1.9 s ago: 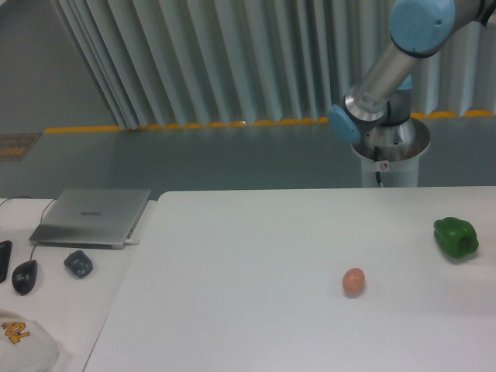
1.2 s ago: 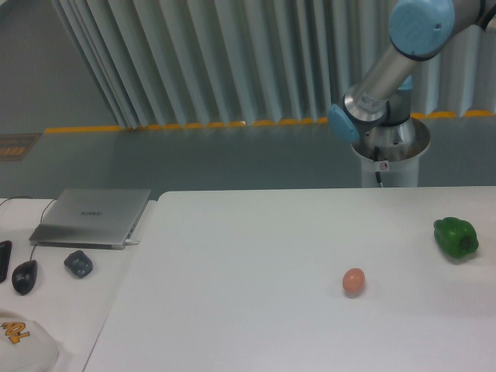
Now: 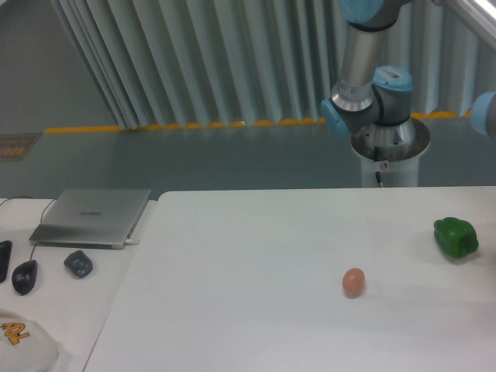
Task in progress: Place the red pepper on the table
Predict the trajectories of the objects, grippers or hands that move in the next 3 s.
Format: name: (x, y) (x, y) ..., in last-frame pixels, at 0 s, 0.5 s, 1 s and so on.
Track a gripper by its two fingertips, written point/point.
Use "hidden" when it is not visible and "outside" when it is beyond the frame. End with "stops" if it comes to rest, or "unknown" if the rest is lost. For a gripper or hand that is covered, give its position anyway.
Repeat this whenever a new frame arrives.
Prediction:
red bell pepper: hidden hidden (422, 298) (416, 303) (414, 304) stops
gripper: outside (488, 293)/(472, 280) (426, 307)/(411, 293) (422, 313)/(408, 299) (428, 317)/(401, 290) (433, 300)/(405, 276) (465, 266)/(440, 235)

